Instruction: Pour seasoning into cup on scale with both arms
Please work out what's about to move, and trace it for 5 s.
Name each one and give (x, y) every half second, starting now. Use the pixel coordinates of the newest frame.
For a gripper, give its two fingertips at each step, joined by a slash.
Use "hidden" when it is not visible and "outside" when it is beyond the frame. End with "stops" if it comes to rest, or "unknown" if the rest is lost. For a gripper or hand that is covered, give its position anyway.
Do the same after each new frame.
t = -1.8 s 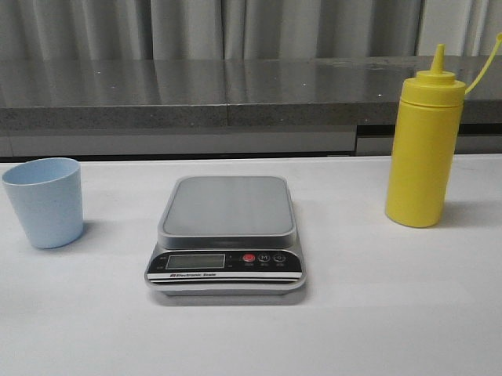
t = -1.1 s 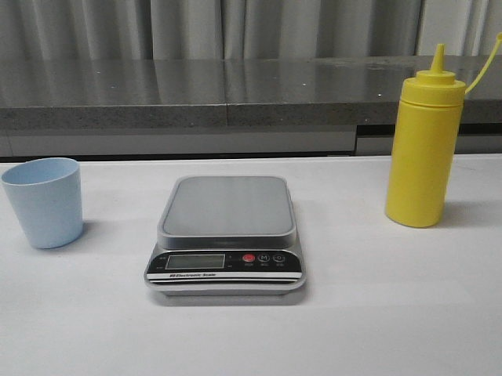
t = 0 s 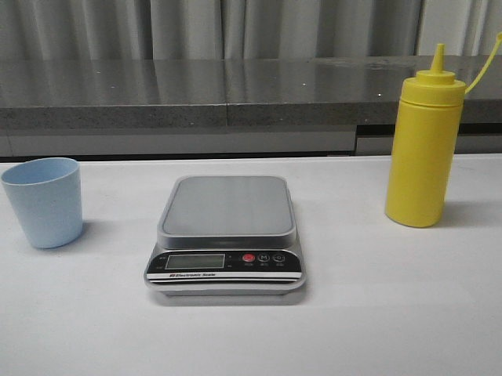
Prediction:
light blue cup: (45, 202) (45, 202) (45, 202) (45, 202) (75, 153) (117, 118) (201, 138) (218, 157) (217, 165) stops
robot's left gripper: outside outside outside outside/(17, 198) (2, 191)/(5, 191) (104, 84)/(107, 84) (195, 121)/(198, 121) (191, 151)/(197, 152) (186, 132)/(213, 134) (185, 72)/(190, 71) (137, 28)/(138, 28)

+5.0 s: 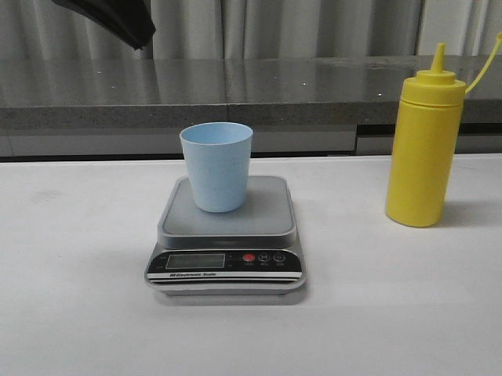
robot's left gripper: (137, 28)/(138, 28) (50, 37)/(50, 36) outside outside outside outside outside stops
robot's right gripper: outside outside outside outside outside outside outside outside outside outside (482, 148)/outside

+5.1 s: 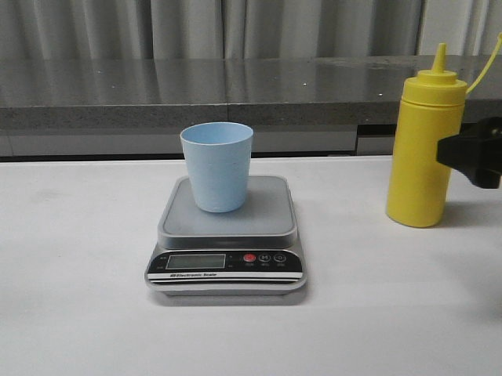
yellow squeeze bottle: (425, 146) (425, 146) (424, 145) (419, 141) (396, 123) (372, 106) (367, 87) (351, 75) (342, 70) (341, 70) (336, 72)
robot's right gripper: (467, 157)/outside (424, 157)/(480, 160) (396, 163)/(446, 169) (392, 167)/(432, 172) (397, 150)/(438, 147) (355, 137)/(389, 116) (363, 123)/(383, 85) (360, 97)/(363, 49) (353, 96)/(344, 48) (360, 90)/(339, 46) (350, 91)/(328, 47)

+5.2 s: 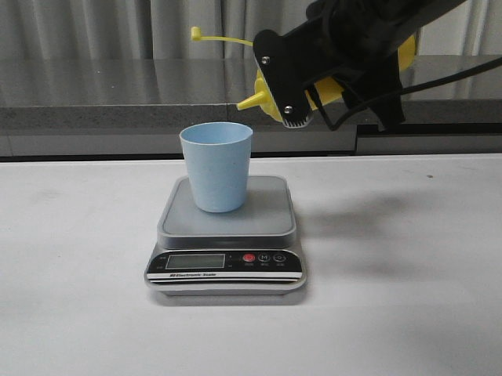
yellow squeeze bottle: (333, 72) (353, 63) (395, 51) (431, 79) (440, 116) (435, 135) (437, 141) (438, 144) stops
robot's right gripper: (350, 92)/(329, 47) (348, 101)/(363, 56) (381, 78)/(417, 51) (408, 101)/(452, 91) (413, 143)/(456, 139) (404, 168)/(446, 165) (404, 169)/(455, 169) (427, 159)/(485, 160) outside outside outside

